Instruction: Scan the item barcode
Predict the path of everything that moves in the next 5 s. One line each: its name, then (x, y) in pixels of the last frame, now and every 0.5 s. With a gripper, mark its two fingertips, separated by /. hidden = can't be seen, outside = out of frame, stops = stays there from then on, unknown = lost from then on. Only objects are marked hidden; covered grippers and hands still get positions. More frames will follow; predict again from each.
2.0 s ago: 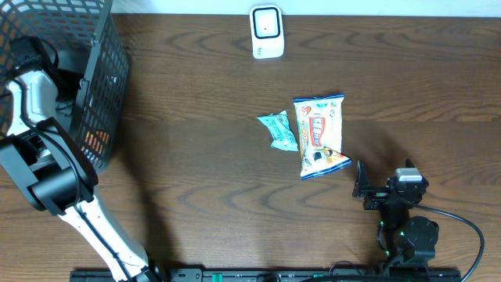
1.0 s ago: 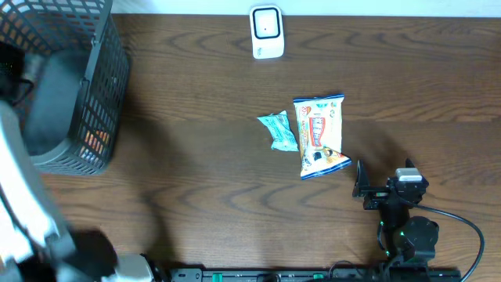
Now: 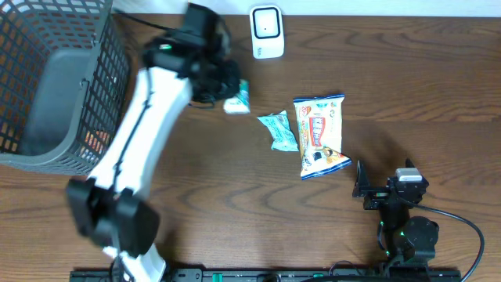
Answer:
small teal tissue pack: (237, 97) (251, 127) (261, 129) (265, 130) stops
small orange tissue pack: (96, 141) (96, 141) (96, 141) (96, 141) (96, 141) (96, 141) (96, 141) (96, 141) (95, 141) (90, 139) (69, 106)
robot's left gripper: (233, 92)/(235, 92) (248, 125)/(250, 124) (262, 123)/(266, 123) (247, 116)/(265, 114) (131, 20)/(161, 12) outside/(5, 54) (15, 101)/(40, 85) (57, 143)/(78, 130) (77, 154)/(95, 142) (90, 149)/(91, 148) (58, 117)/(59, 116)

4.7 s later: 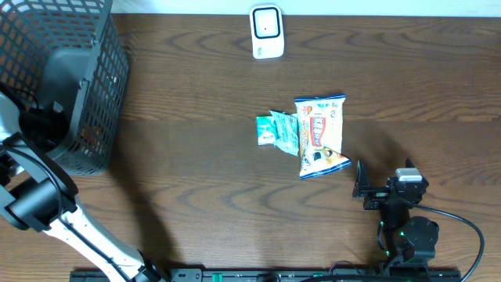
small orange tissue pack: (88, 139) (57, 83) (25, 28) (117, 44) (221, 89) (243, 118) (242, 125) stops
robot's left gripper: (87, 146)/(88, 145) (23, 87)/(25, 86) outside (156, 52)/(157, 51) (215, 94)/(217, 94) (235, 116)/(237, 116) (235, 118)/(245, 116) (226, 98)/(237, 95) (136, 66)/(153, 60) (68, 62)/(86, 50) (3, 48)/(35, 31)

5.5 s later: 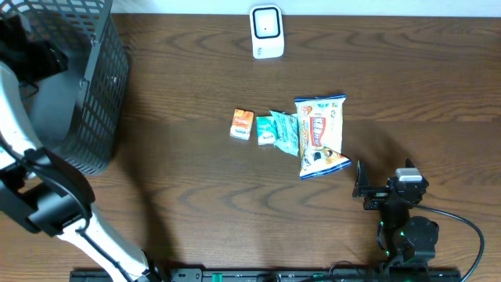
robot's left gripper: (41, 71)/(68, 60) (61, 74)/(86, 68) (78, 90)/(100, 82) (85, 93)/(105, 86) (88, 93)/(108, 86) (83, 93)/(104, 85) (78, 85)/(99, 78) (84, 85)/(104, 80) (90, 93)/(109, 86) (75, 93)/(97, 87) (57, 88)/(81, 78)

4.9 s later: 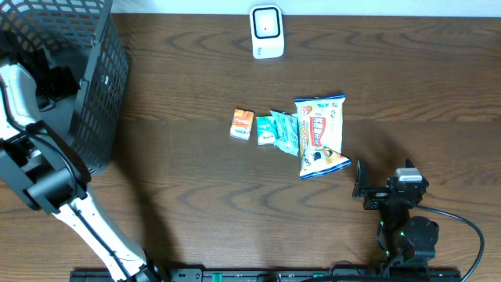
dark green box with white ring: hidden hidden hidden hidden hidden hidden hidden hidden (75, 25) (178, 73) (204, 109)
robot's left gripper: (55, 97)/(79, 87) (65, 78)/(95, 70) (81, 87)/(110, 83) (83, 87)/(109, 84) (86, 85)/(110, 83) (103, 88)/(119, 87) (100, 87)/(108, 86) (60, 37)/(68, 35) (72, 5)/(80, 2) (177, 74)/(185, 71) (208, 109)/(215, 108)

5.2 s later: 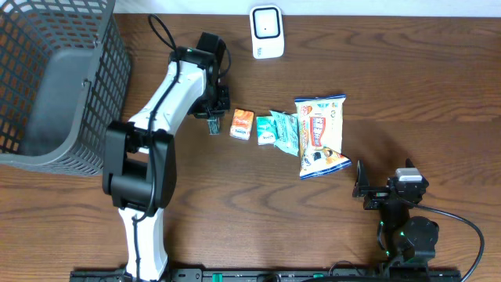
dark green box with white ring: (214, 123) (218, 122) (222, 120) (226, 119) stops
robot's left gripper: (210, 115)/(217, 115) (215, 114)/(223, 113) (208, 103)/(224, 102) (197, 91)/(214, 89) (170, 97)/(211, 94) (157, 127)/(202, 123) (139, 170)/(186, 168) (132, 189)/(179, 188) (145, 174)/(190, 170) (155, 170)/(198, 166) (157, 169)/(199, 165)
robot's right gripper: (360, 161)/(402, 159) (360, 161)/(402, 159) (360, 161)/(402, 159) (360, 161)/(402, 159) (360, 161)/(402, 159) (360, 161)/(402, 159) (360, 161)/(402, 159) (360, 161)/(402, 159) (361, 160)/(404, 159) (339, 170)/(365, 152) (365, 173)/(382, 148)

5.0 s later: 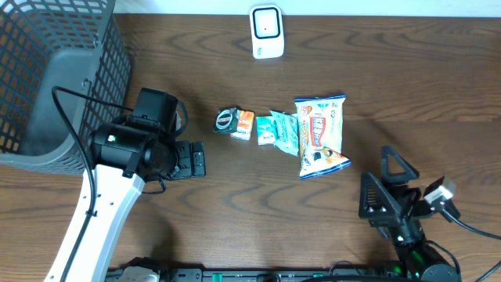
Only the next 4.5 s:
robot's right gripper: (365, 173)/(382, 148) (356, 137)/(390, 110) (313, 104)/(343, 80) (294, 107)/(329, 95) (302, 112)/(339, 103) (316, 120)/(316, 120) (327, 134)/(327, 134) (322, 117)/(322, 117) (313, 136)/(313, 136) (324, 130)/(324, 130)

